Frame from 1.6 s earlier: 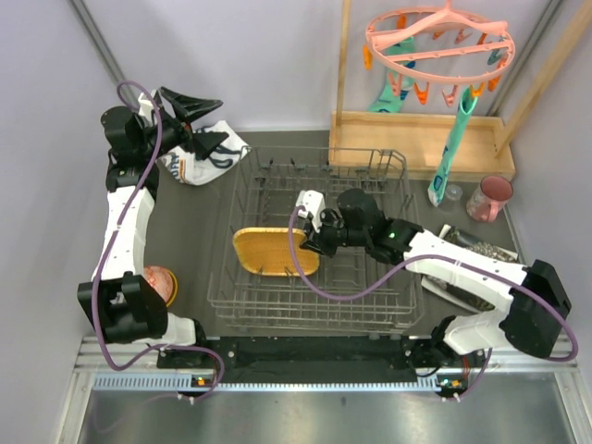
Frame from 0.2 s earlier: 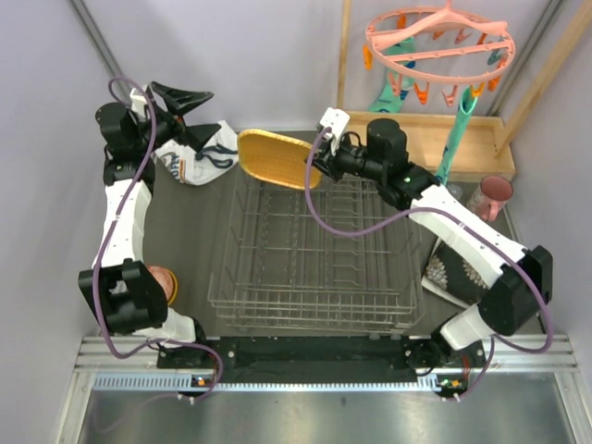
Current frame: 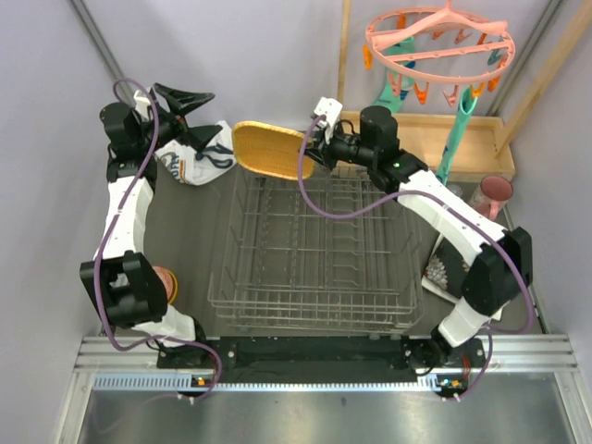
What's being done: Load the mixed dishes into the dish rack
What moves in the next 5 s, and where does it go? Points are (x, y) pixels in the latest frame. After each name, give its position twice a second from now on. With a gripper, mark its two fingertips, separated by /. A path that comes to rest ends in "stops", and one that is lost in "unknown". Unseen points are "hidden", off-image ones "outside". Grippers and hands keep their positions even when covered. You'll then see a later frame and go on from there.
yellow woven tray: (274, 151) (275, 147) (276, 147) (280, 159) (280, 165) stops
robot's left gripper: (220, 124)/(212, 95) (209, 124)/(200, 95) (207, 125)/(197, 96) (207, 126)/(198, 98) (208, 128)/(198, 100) (208, 129)/(198, 101) (207, 136)/(200, 108) (212, 149)/(204, 121) (214, 147)/(205, 119) (214, 146)/(205, 118) (238, 131)/(240, 105)
robot's right gripper: (299, 149)/(300, 147) (293, 142)/(293, 140) (300, 142)/(301, 140) (301, 155)/(302, 153) (301, 162)/(303, 158) (301, 158)/(310, 142) (344, 117)/(363, 102) (421, 183)/(458, 187) (461, 212)/(495, 234) (451, 233)/(477, 254) (448, 229)/(472, 253)

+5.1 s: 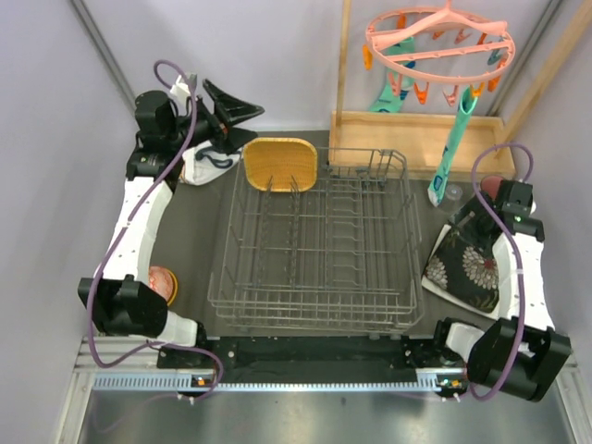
robot's left gripper: (255, 132)/(260, 108) (258, 154)/(264, 129) (258, 156)/(265, 132) (258, 157)/(265, 133) (255, 157)/(261, 133) stops
robot's right gripper: (452, 225)/(475, 248) (455, 220)/(477, 236) (450, 226)/(473, 238) (447, 231)/(473, 241) (444, 233)/(469, 241) (445, 236)/(470, 243) (448, 234)/(471, 240) (451, 234)/(472, 237) (455, 236)/(476, 237) (458, 237)/(464, 237) (459, 234)/(459, 234)

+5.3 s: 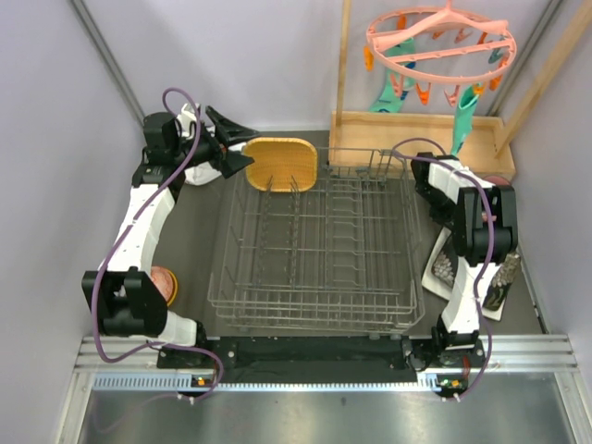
teal sock: (460, 138) (460, 138) (460, 137) (460, 136) (460, 137) (462, 138) (461, 138) (459, 137) (449, 147) stops
robot's right gripper: (457, 230)/(457, 230) (453, 230)/(454, 230) (451, 228)/(452, 228) (451, 221)/(451, 221) (448, 224)/(449, 224) (447, 228)/(453, 228) (439, 227)/(451, 228) (419, 205)/(435, 212) (456, 209)/(474, 226) (481, 253)/(493, 277) (497, 270)/(512, 298)

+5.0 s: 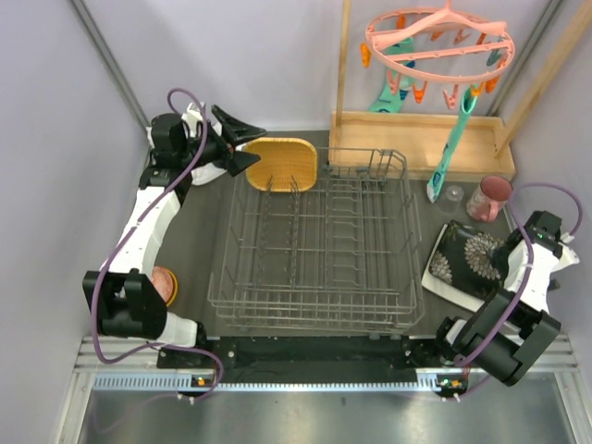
black floral square plate: (472, 262) (472, 262) (472, 261) (467, 256) (461, 250) (456, 247) (453, 246) (449, 245) (446, 245) (444, 245) (441, 244)
robot's right gripper: (497, 270)/(512, 298) (494, 276)/(509, 303) (488, 272)/(503, 300) (480, 264)/(494, 291) (477, 258)/(489, 280) (473, 249)/(484, 271) (470, 246)/(481, 266) (467, 243)/(478, 263) (463, 243)/(473, 263) (460, 244)/(470, 264) (456, 245)/(466, 265)

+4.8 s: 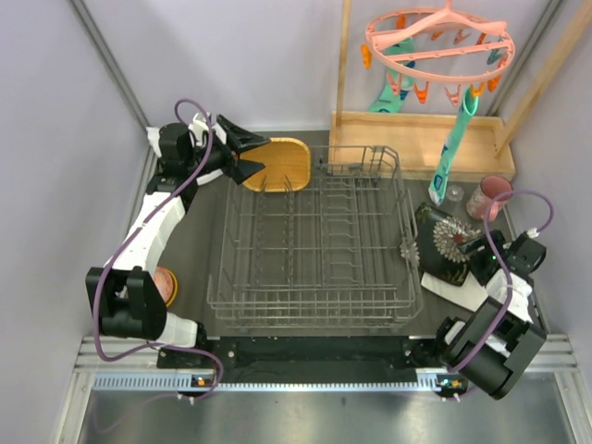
black floral square plate: (442, 244) (439, 244) (427, 242) (420, 241) stops
robot's right gripper: (458, 245)/(468, 264) (457, 244)/(466, 264) (458, 234)/(467, 253) (454, 236)/(462, 255) (448, 238)/(455, 257) (445, 238)/(452, 257) (444, 237)/(450, 254) (445, 237)/(450, 253) (444, 237)/(450, 253) (444, 235)/(451, 251) (441, 231)/(448, 246)

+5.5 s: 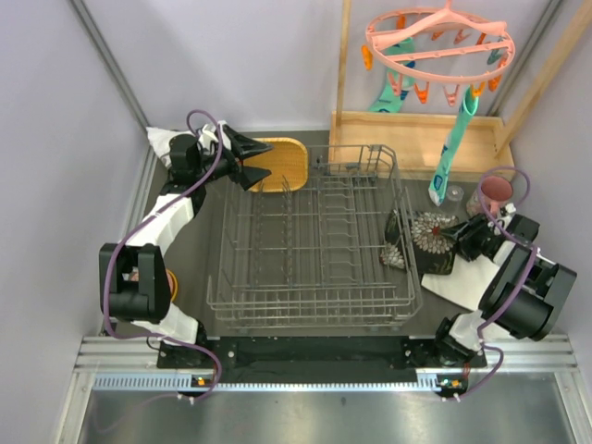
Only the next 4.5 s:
black floral square plate: (420, 241) (419, 241) (418, 241) (428, 231) (439, 221) (453, 211) (481, 192) (478, 173) (463, 155) (413, 163)
robot's left gripper: (270, 170)/(271, 146) (270, 170)/(271, 146) (270, 170)/(271, 146) (270, 171)/(271, 147) (268, 171)/(269, 147) (264, 171)/(266, 147) (263, 169)/(265, 145) (262, 167)/(264, 143) (250, 162)/(251, 137) (234, 154)/(233, 129)
robot's right gripper: (439, 233)/(446, 244) (441, 238)/(443, 242) (440, 240)/(441, 242) (450, 233)/(451, 236) (459, 222)/(461, 225) (477, 213)/(479, 216) (505, 195)/(508, 198) (507, 178)/(509, 180) (494, 159)/(496, 161) (438, 158)/(440, 159)

